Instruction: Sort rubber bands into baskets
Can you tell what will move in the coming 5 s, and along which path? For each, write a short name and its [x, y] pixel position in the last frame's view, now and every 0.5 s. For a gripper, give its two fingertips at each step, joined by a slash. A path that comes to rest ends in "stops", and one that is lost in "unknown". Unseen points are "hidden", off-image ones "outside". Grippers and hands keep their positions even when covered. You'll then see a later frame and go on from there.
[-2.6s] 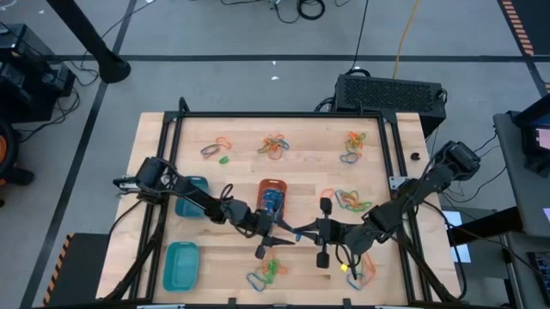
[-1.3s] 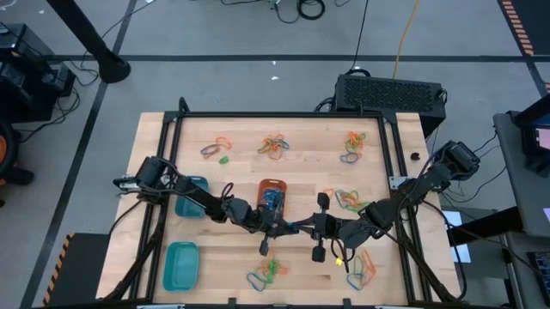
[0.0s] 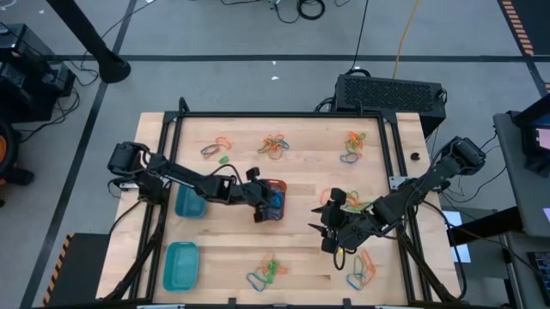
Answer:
blue rubber band: [281, 144] [281, 144] [281, 144] [281, 144] [281, 144] [281, 144] [281, 144] [281, 144] [281, 144] [280, 160] [278, 176]
robot's left gripper: [275, 194]/[275, 195] [274, 191]/[275, 197] [272, 188]/[273, 195] [266, 171]/[267, 179] [259, 168]/[260, 176] [260, 167]/[261, 174] [261, 167]/[261, 175] [261, 167]/[262, 174] [259, 170]/[260, 178] [260, 172]/[260, 180] [261, 176]/[261, 183]
robot's right gripper: [309, 223]/[312, 211] [309, 224]/[312, 212] [309, 224]/[312, 212] [312, 187]/[316, 177] [291, 148]/[295, 139] [287, 148]/[290, 141] [282, 149]/[285, 143] [280, 154]/[283, 148] [289, 150]/[289, 150] [295, 149]/[295, 149] [283, 181]/[283, 181]

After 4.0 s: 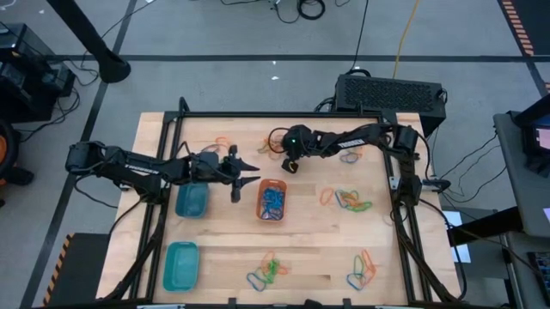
blue rubber band: [281, 144] [280, 160] [278, 176] [274, 182] [270, 188] [266, 194] [265, 195] [266, 196] [272, 199] stops
robot's left gripper: [259, 170]/[260, 178] [260, 172]/[260, 180] [261, 176]/[261, 183] [260, 194]/[258, 202] [261, 192]/[259, 200] [261, 192]/[259, 199] [260, 196]/[260, 196] [260, 197]/[260, 197] [272, 203]/[272, 203] [275, 197]/[275, 201] [275, 183]/[275, 190]
robot's right gripper: [289, 150]/[289, 150] [295, 149]/[295, 149] [283, 181]/[283, 181] [274, 203]/[274, 203] [268, 201]/[268, 201] [266, 198]/[266, 198] [266, 195]/[266, 193] [298, 186]/[297, 178] [321, 170]/[323, 162] [337, 165]/[340, 158] [342, 165]/[345, 159]

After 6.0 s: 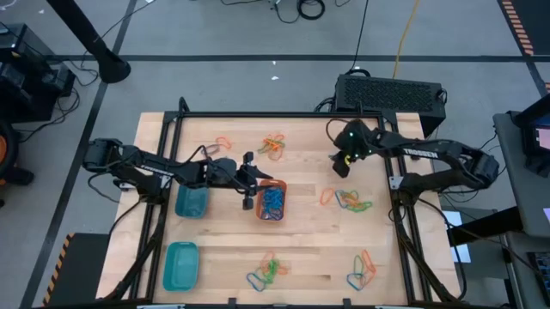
blue rubber band: hidden [308, 181] [298, 207] [288, 209] [285, 209] [283, 208] [281, 206] [278, 201] [276, 196] stops
robot's left gripper: [273, 178]/[273, 186] [277, 193]/[275, 201] [286, 197]/[284, 206] [287, 200]/[284, 208] [286, 204]/[283, 212] [286, 204]/[283, 212] [286, 203]/[284, 208] [285, 205]/[285, 205] [278, 197]/[278, 197] [268, 192]/[268, 193] [271, 191]/[270, 197]
robot's right gripper: [331, 160]/[331, 160] [309, 184]/[309, 184] [300, 211]/[300, 211] [289, 213]/[289, 213] [285, 213]/[285, 213] [284, 209]/[284, 209] [284, 208]/[284, 208] [284, 207]/[284, 207] [291, 213]/[289, 208] stops

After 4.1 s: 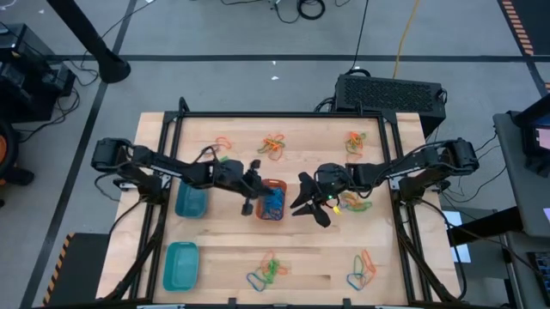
robot's left gripper: [273, 192]/[273, 192] [269, 193]/[268, 196] [271, 191]/[270, 197] [263, 230]/[261, 236] [249, 270]/[247, 277] [255, 276]/[252, 282] [253, 275]/[251, 282] [252, 271]/[250, 277] [250, 272]/[249, 278] [251, 276]/[251, 276] [251, 255]/[251, 255]
robot's right gripper: [292, 214]/[291, 208] [294, 214]/[292, 208] [294, 214]/[292, 208] [297, 228]/[294, 222] [298, 234]/[295, 228] [299, 243]/[296, 236] stops

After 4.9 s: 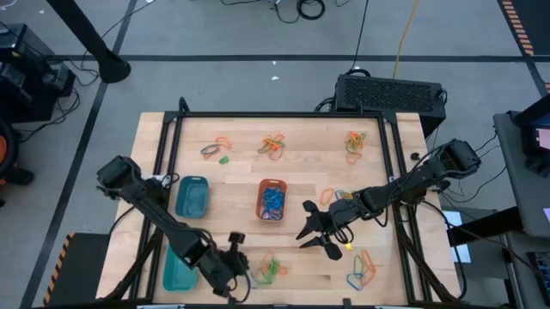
blue rubber band: [252, 278] [263, 249] [274, 219] [277, 208] [274, 206] stops
robot's left gripper: [250, 266]/[249, 266] [266, 212]/[266, 212] [269, 193]/[269, 193] [268, 189]/[269, 191] [263, 187]/[263, 190] [239, 163]/[239, 166] [229, 165]/[230, 168] [236, 159]/[237, 163] [214, 139]/[216, 141] [210, 141]/[212, 144] [209, 144]/[210, 146]
robot's right gripper: [300, 247]/[297, 240] [300, 247]/[296, 240] [301, 246]/[298, 239] [300, 245]/[297, 238] [300, 245]/[297, 238] [301, 245]/[298, 238] [307, 246]/[306, 239] [324, 250]/[323, 244] [316, 236]/[315, 229] stops

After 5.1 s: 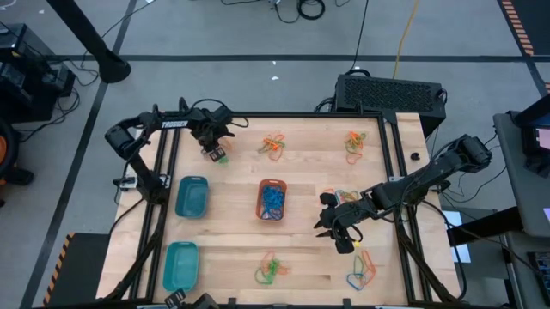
robot's left gripper: [208, 145]/[210, 148] [209, 145]/[210, 147] [210, 137]/[210, 137] [212, 145]/[213, 146] [206, 143]/[209, 148] [205, 144]/[208, 149] [210, 143]/[213, 148] [213, 142]/[216, 147] [211, 143]/[211, 144] [209, 136]/[209, 137] [241, 170]/[241, 170]
robot's right gripper: [317, 236]/[314, 229] [317, 236]/[314, 229] [317, 236]/[314, 229] [316, 236]/[314, 229] [316, 236]/[314, 229] [316, 236]/[314, 229] [315, 235]/[313, 228] [315, 235]/[313, 228] [315, 235]/[313, 228] [315, 235]/[313, 228] [310, 226]/[308, 219]

